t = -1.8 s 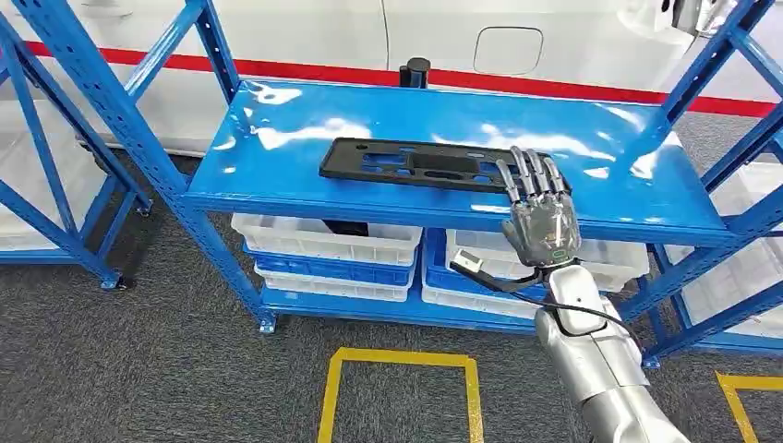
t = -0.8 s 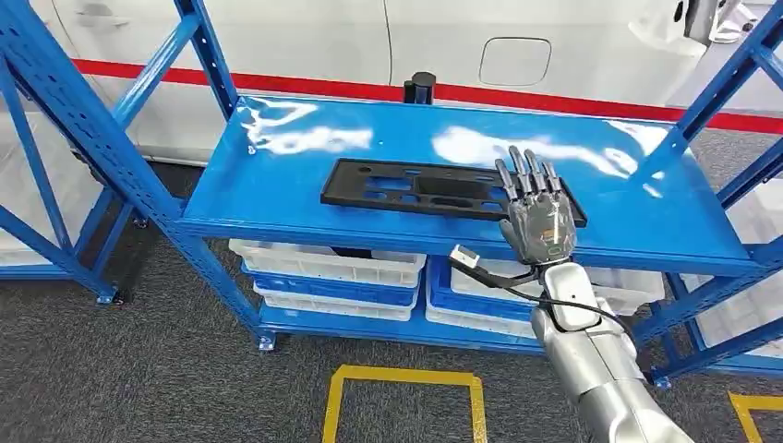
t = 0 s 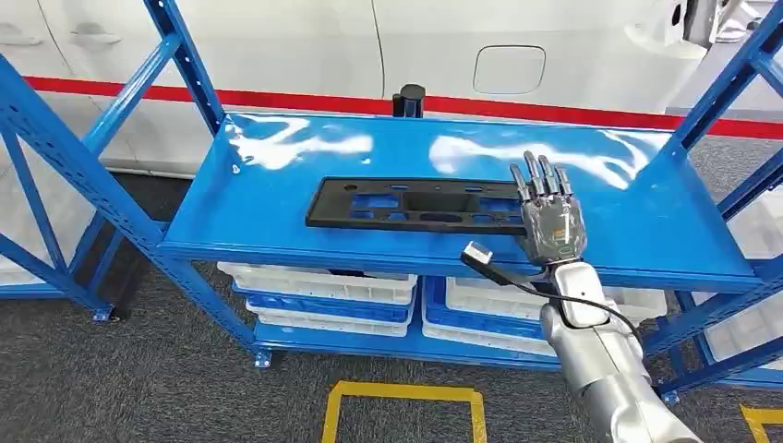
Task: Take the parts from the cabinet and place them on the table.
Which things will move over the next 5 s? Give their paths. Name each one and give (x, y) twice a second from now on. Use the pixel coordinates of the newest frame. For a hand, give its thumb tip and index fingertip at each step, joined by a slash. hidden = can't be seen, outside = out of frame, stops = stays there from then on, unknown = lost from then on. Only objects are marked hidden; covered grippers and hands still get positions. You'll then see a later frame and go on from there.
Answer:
black license plate holder: (437, 206) (453, 201) (464, 195) (467, 189) (482, 155) (541, 104) (570, 113) (595, 124) (614, 132) stops
right robot hand: (520, 235)/(514, 165) (521, 226)/(517, 181) (521, 220)/(519, 191) (522, 219)/(521, 191) (529, 214)/(543, 191) (545, 217)/(588, 205) (552, 230)/(597, 216) (558, 242)/(604, 226) (565, 251)/(613, 234) (569, 252)/(618, 235) (573, 256)/(622, 238)

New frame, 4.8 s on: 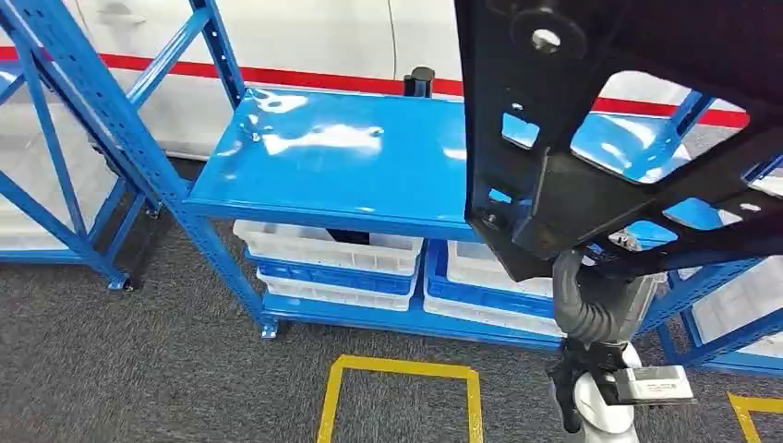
black license plate holder: (613, 133) (624, 138) (614, 141) (624, 141) (635, 145) (644, 150) (642, 148) (640, 146) (642, 146) (649, 151) (659, 158)
right robot hand: (569, 252)/(618, 235) (579, 262)/(629, 244) (577, 270)/(628, 253) (585, 270)/(635, 255) (590, 274)/(641, 259) (596, 277)/(646, 263) (588, 273)/(639, 259) (581, 269)/(632, 254) (585, 267)/(634, 254) (594, 271)/(641, 261) (605, 279)/(650, 271)

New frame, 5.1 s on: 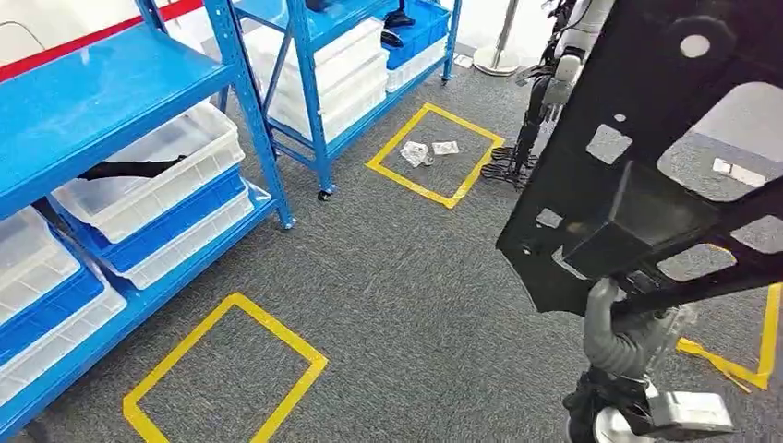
black license plate holder: (661, 159) (659, 164) (658, 169) (663, 173) (670, 181) (671, 186) (670, 189) (673, 193) (676, 196) (679, 196) (670, 187)
right robot hand: (607, 280)/(652, 273) (603, 289)/(649, 281) (599, 299)/(645, 289) (602, 298)/(647, 291) (604, 299)/(648, 294) (601, 301)/(644, 296) (599, 299)/(642, 296) (607, 301)/(650, 299) (613, 302)/(657, 301) (618, 302)/(661, 300) (607, 296)/(651, 293)

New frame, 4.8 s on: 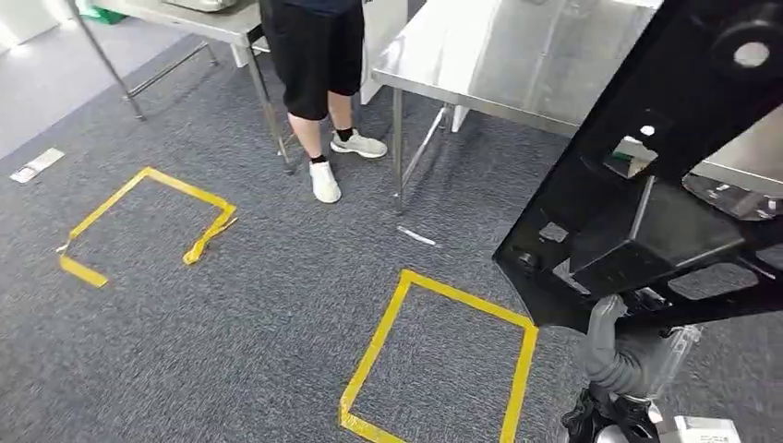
black license plate holder: (674, 191) (664, 181) (659, 164) (648, 162) (655, 164) (642, 157) (639, 154) (636, 152) (635, 149) (631, 148) (629, 149)
right robot hand: (612, 297)/(656, 295) (601, 295)/(645, 290) (595, 286)/(639, 280) (593, 292)/(640, 283) (598, 292)/(644, 285) (589, 294)/(637, 280) (586, 291)/(635, 277) (584, 289)/(633, 274) (583, 287)/(630, 274) stops
standing person's hand (left): outside outside (218, 7)/(214, 17) (166, 9)/(163, 20) (157, 17)/(152, 29) (159, 16)/(154, 28) (144, 19)/(139, 32) (128, 22)/(124, 35) (106, 46)/(100, 57) (94, 58)/(86, 69) (80, 68)/(72, 78)
seated person's hand (right): outside outside outside (563, 26)/(559, 34) (553, 20)/(548, 31) outside outside outside (525, 40)/(519, 54) outside outside

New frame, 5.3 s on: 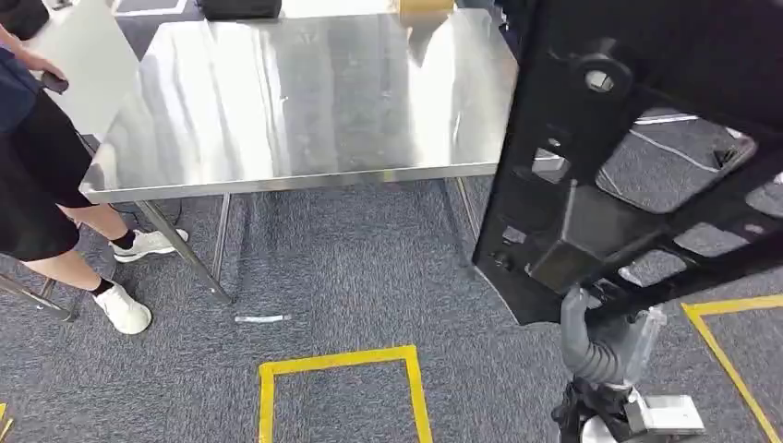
black license plate holder: (630, 149) (622, 144) (613, 139) (571, 142) (530, 140) (558, 139) (579, 161) (580, 197) (579, 220) stops
right robot hand: (576, 289)/(624, 274) (569, 285)/(619, 268) (562, 281)/(614, 262) (548, 283)/(593, 263) (556, 258)/(591, 242) (612, 235)/(639, 216) (644, 238)/(671, 214) (652, 252)/(685, 225) (655, 261)/(692, 229) (648, 261)/(688, 224) (636, 264)/(682, 219)
standing person's hand (left): (65, 78)/(56, 88) (48, 102)/(37, 113) (30, 126)/(18, 137) (44, 136)/(31, 146) outside outside outside outside outside outside outside
seated person's hand (right): outside outside outside (582, 114)/(575, 129) (603, 152)/(596, 168) (613, 152)/(606, 168) (625, 152)/(616, 169) (632, 154)/(621, 171) (635, 156)/(623, 175) (631, 162)/(619, 180) (626, 167)/(615, 186)

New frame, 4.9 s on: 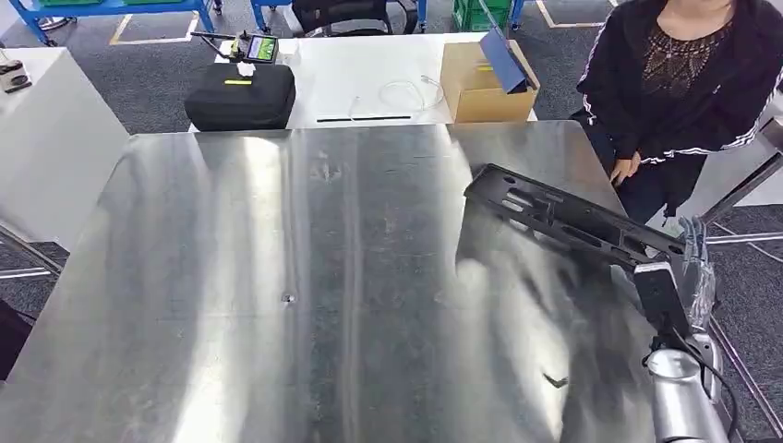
black license plate holder: (575, 221) (574, 228) (541, 210) (529, 193) (526, 169) (523, 144) (518, 112) (517, 90) (524, 69) (518, 51) (515, 40)
right robot hand: (644, 261)/(685, 219) (604, 277)/(669, 219) (601, 301)/(653, 229) (591, 301)/(641, 225) (595, 304)/(646, 226) (599, 308)/(650, 226) (588, 309)/(642, 244) (563, 333)/(611, 296) (538, 363)/(574, 346) outside outside
standing person's hand (left): outside outside outside outside outside (20, 135)/(7, 142) (32, 116)/(21, 124) (61, 93)/(51, 101) (86, 66)/(76, 74) (102, 50)/(93, 58) (111, 40)/(103, 48)
seated person's hand (right): (628, 166)/(617, 185) (621, 171)/(611, 190) (595, 155)/(584, 175) (579, 152)/(568, 171) (574, 137)/(564, 155) (570, 122)/(561, 138) (565, 96)/(556, 111) (564, 81)/(556, 93) (568, 64)/(561, 74) (566, 48)/(560, 58) (565, 39)/(559, 48)

